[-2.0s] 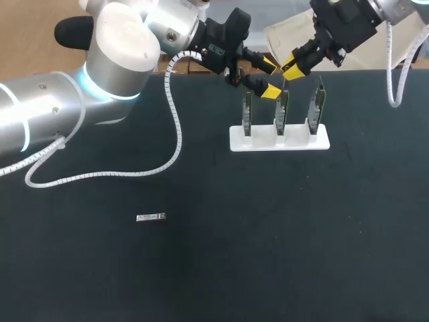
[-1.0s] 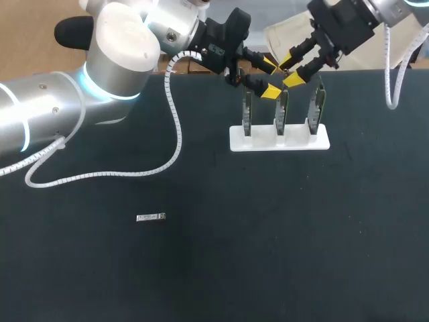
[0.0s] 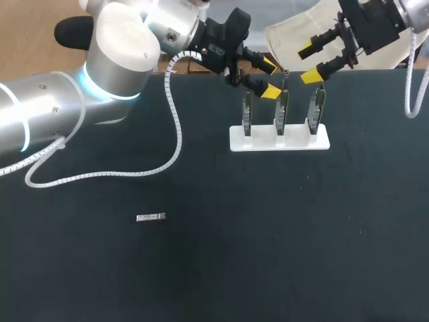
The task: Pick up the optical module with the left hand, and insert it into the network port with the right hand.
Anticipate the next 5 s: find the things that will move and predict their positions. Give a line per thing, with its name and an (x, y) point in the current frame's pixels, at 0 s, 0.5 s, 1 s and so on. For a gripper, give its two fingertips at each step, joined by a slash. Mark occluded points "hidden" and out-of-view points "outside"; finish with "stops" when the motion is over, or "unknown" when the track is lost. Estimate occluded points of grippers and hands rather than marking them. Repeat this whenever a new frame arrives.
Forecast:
silver optical module: (285, 84) (285, 84) (285, 84) (285, 84) (285, 86) (284, 91) (284, 94) stops
robot's right gripper: (303, 78)/(300, 56) (301, 63)/(301, 58) (290, 59)/(290, 58) (283, 61)/(283, 61) (282, 67)/(282, 67) (282, 73)/(282, 72) (281, 77)/(281, 77) (280, 79)/(280, 79) (280, 79)/(280, 79) (289, 63)/(288, 63) (325, 64)/(325, 64)

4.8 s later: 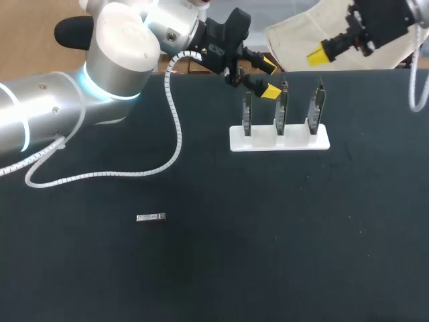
robot's left gripper: (274, 71)/(277, 93) (274, 71)/(277, 93) (274, 71)/(277, 93) (274, 71)/(277, 93) (274, 71)/(277, 93) (274, 71)/(277, 93) (274, 71)/(277, 93) (270, 53)/(275, 77) (230, 35)/(234, 65) (171, 65)/(180, 95) (160, 69)/(172, 102)
robot's right gripper: (310, 61)/(310, 61) (339, 69)/(339, 68) (341, 78)/(341, 78) (341, 79)/(341, 79) (341, 81)/(339, 77) (345, 89)/(336, 70) stops

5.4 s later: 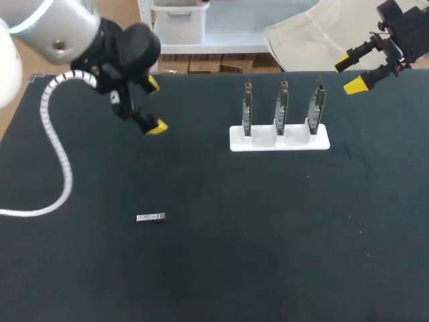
robot's left gripper: (156, 89)/(163, 125) (120, 143)/(128, 181) (121, 173)/(124, 212) (129, 187)/(130, 225) (133, 198)/(134, 235) (138, 201)/(140, 236) (138, 200)/(140, 234) (142, 201)/(144, 235) (142, 204)/(144, 238) stops

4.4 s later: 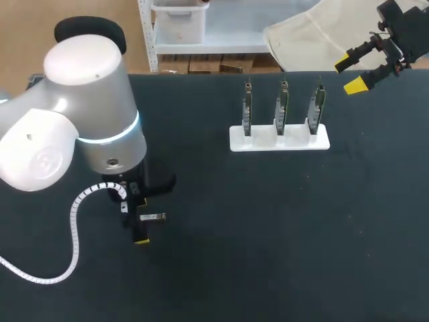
silver optical module: (151, 217) (151, 217) (151, 218) (150, 211) (148, 174) (145, 138) (145, 105) (153, 88) (183, 51) (221, 26) (232, 22)
robot's left gripper: (142, 205)/(144, 239) (141, 206)/(143, 240) (144, 214)/(144, 232) (143, 217)/(143, 222) (155, 154)/(156, 159) (140, 111)/(142, 117) (136, 112)/(138, 117) (137, 106)/(140, 111) (180, 51)/(182, 57) (220, 30)/(222, 35) (226, 28)/(228, 33)

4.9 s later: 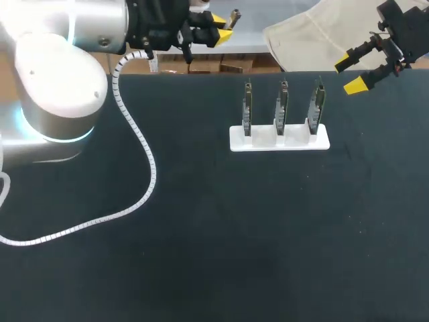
silver optical module: (230, 23) (240, 15) (271, 2) (299, 7) (315, 10) (317, 18) (322, 28) (332, 33) (328, 43) (323, 48) (326, 50)
robot's left gripper: (226, 28)/(228, 33) (232, 20)/(235, 26) (274, 1)/(275, 6) (300, 11)/(301, 16) (314, 15)/(315, 19) (317, 25)/(318, 29) (318, 35)/(319, 38) (332, 40)/(333, 43) (326, 50)/(328, 53) (321, 54)/(322, 57) (325, 56)/(326, 60)

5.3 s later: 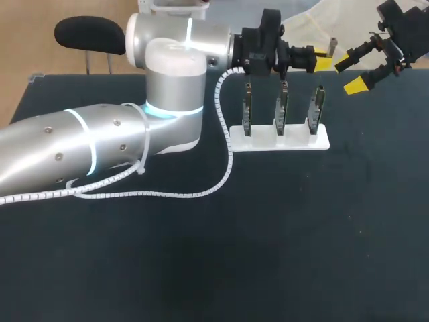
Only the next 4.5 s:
silver optical module: (330, 52) (331, 55) (330, 55) (330, 58) (330, 61) (331, 60) (330, 59) (328, 59) (328, 61) (328, 63)
robot's left gripper: (329, 59)/(330, 62) (330, 62)/(331, 65) (328, 61)/(329, 64) (328, 61)/(329, 64) (329, 75)/(330, 77) (332, 67)/(333, 70) (327, 64)/(328, 67) (327, 66)/(329, 69) (326, 66)/(328, 69) (326, 70)/(327, 73)

